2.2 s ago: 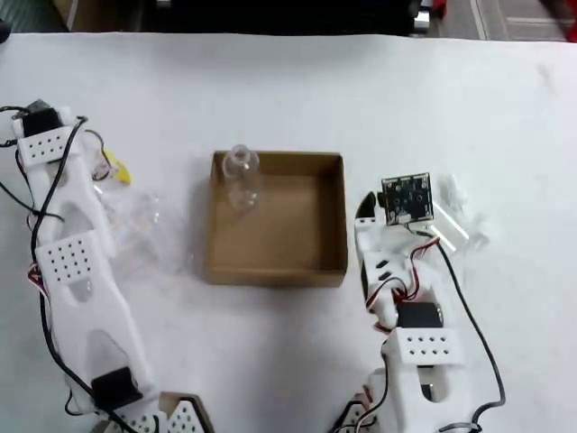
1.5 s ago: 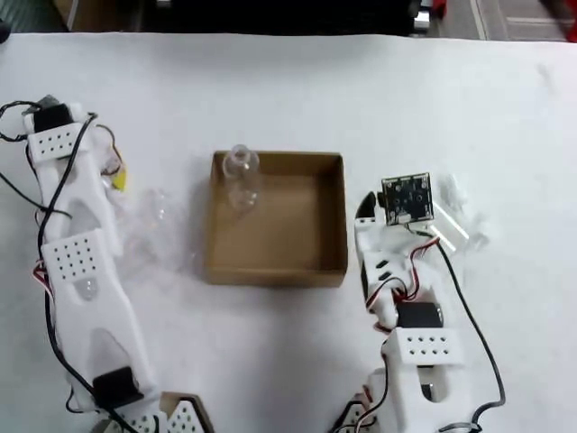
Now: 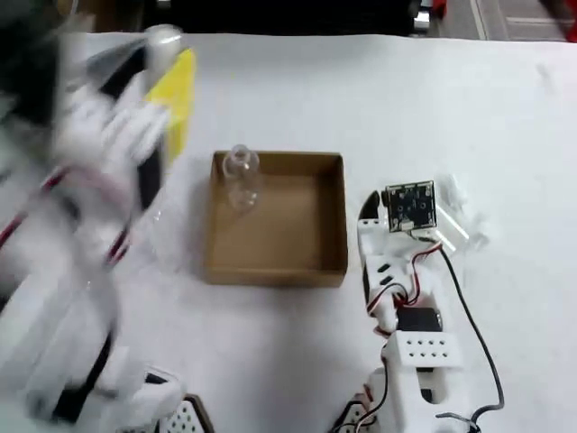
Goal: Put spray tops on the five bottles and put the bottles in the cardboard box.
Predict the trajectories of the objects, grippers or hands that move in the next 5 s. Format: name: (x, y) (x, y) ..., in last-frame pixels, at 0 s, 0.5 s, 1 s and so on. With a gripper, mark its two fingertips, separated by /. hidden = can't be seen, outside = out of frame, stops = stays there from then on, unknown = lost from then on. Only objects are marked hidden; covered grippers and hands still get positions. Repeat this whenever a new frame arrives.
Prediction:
white spray top: (162, 56) (152, 95) (155, 117) (210, 69) (225, 51) (227, 60) (232, 73) (232, 88) (235, 111) (238, 135) (241, 154)
left gripper: (149, 41)/(191, 49) (140, 71)/(179, 81) (144, 87)/(179, 98) (201, 46)/(230, 53) (217, 33)/(244, 36) (218, 44)/(244, 46) (223, 58)/(247, 60) (224, 73)/(248, 74) (228, 89)/(252, 91) (231, 105)/(257, 107) (229, 116)/(259, 119)

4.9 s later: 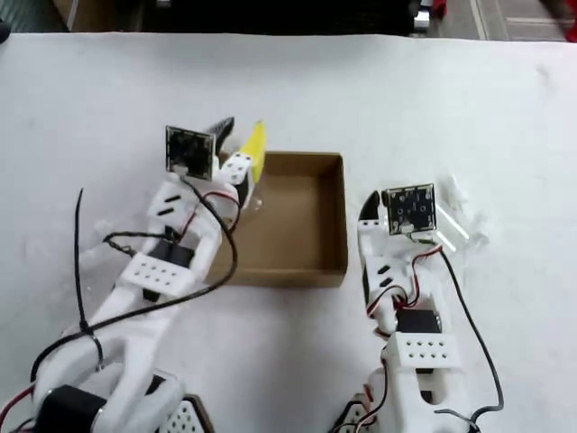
clear plastic bottle: hidden hidden hidden (166, 231) (166, 231) (164, 229) (159, 226) (153, 223) (184, 218) (230, 222) (271, 205)
left gripper: (234, 117)/(261, 121) (210, 109)/(252, 111) (158, 112)/(199, 114) (88, 137)/(110, 142) (112, 185)/(145, 185) (129, 194)/(166, 189) (125, 193)/(155, 187) (117, 190)/(137, 184) (151, 166)/(176, 156) (211, 146)/(237, 142) (276, 128)/(292, 135)

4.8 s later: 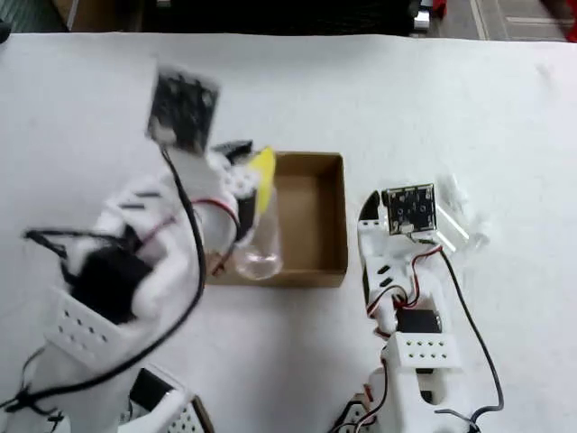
clear plastic bottle: (257, 221) (292, 180) hidden (297, 176) stops
left gripper: (252, 142)/(270, 148) (313, 107)/(326, 116) (320, 126)/(339, 134) (313, 124)/(329, 132) (304, 117)/(325, 122) (297, 119)/(325, 126) (298, 98)/(325, 106) (282, 77)/(305, 86) (172, 122)/(199, 132) (63, 167)/(93, 178) (41, 202)/(73, 204)
right gripper: (376, 190)/(384, 190) (381, 189)/(389, 189) (389, 189)/(396, 189) (389, 189)/(396, 189) (386, 189)/(393, 189) (385, 189)/(392, 189) (385, 189)/(392, 189) (384, 189)/(391, 189) (380, 191)/(387, 191) (376, 193)/(383, 193) (375, 193)/(382, 193)

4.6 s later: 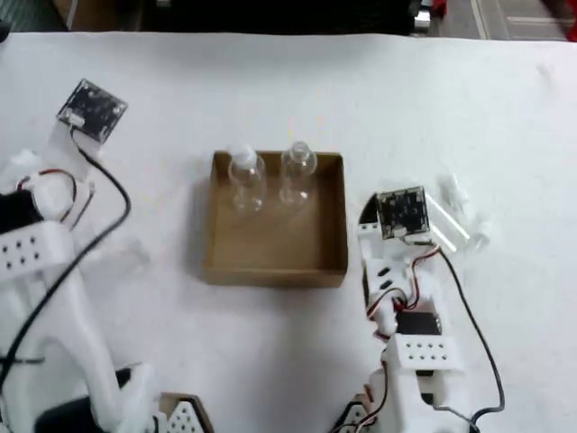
white spray top: (99, 234) (99, 234) (99, 234) (99, 234) (97, 234) (95, 232) (98, 233) (112, 207) (142, 132) (173, 57) (278, 28)
left gripper: (41, 176)/(72, 187) (41, 208)/(73, 208) (41, 241)/(74, 229) (75, 241)/(111, 217) (84, 248)/(107, 217) (82, 242)/(98, 216) (92, 247)/(107, 222) (105, 215)/(120, 198) (134, 132)/(160, 125) (164, 49)/(200, 52) (271, 13)/(305, 23)
right gripper: (375, 193)/(382, 193) (375, 193)/(382, 193) (375, 193)/(382, 193) (373, 193)/(380, 193) (373, 193)/(380, 193) (373, 193)/(380, 193) (373, 193)/(380, 193) (375, 193)/(382, 193) (378, 193)/(385, 193) (381, 193)/(388, 193) (387, 192)/(395, 191)

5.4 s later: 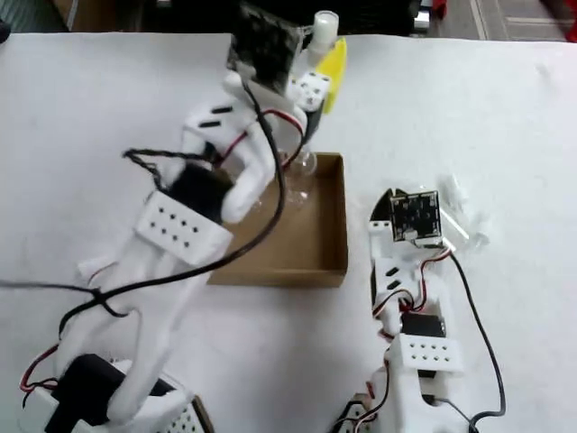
white spray top: (320, 41) (321, 61) (316, 89) (312, 111) (304, 144) stops
left gripper: (317, 29)/(343, 38) (319, 46)/(342, 60) (315, 76)/(334, 88) (310, 97)/(329, 110) (298, 117)/(337, 133) (272, 77)/(311, 89) (132, 152)/(139, 159) (122, 184)/(127, 185) (120, 182)/(126, 183) (128, 181)/(133, 182) (130, 182)/(135, 183)
right gripper: (390, 189)/(398, 189) (390, 189)/(398, 189) (390, 189)/(398, 189) (390, 189)/(398, 189) (390, 189)/(398, 189) (390, 189)/(398, 189) (390, 189)/(398, 189) (370, 194)/(378, 192) (324, 218)/(331, 214) (289, 234)/(296, 229) (276, 232)/(283, 226)

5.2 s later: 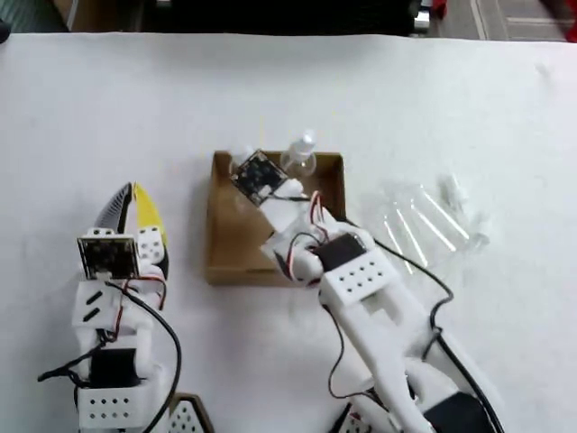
white spray top: (243, 158) (242, 157) (241, 157) (240, 156) (236, 148) stops
right gripper: (273, 229)/(280, 224) (257, 212)/(265, 206) (251, 206)/(260, 200) (245, 200)/(255, 193) (243, 190)/(252, 184) (242, 194)/(252, 188) (238, 200)/(247, 194) (251, 205)/(260, 199) (294, 203)/(303, 198) (336, 192)/(345, 189) (343, 187)/(352, 183)

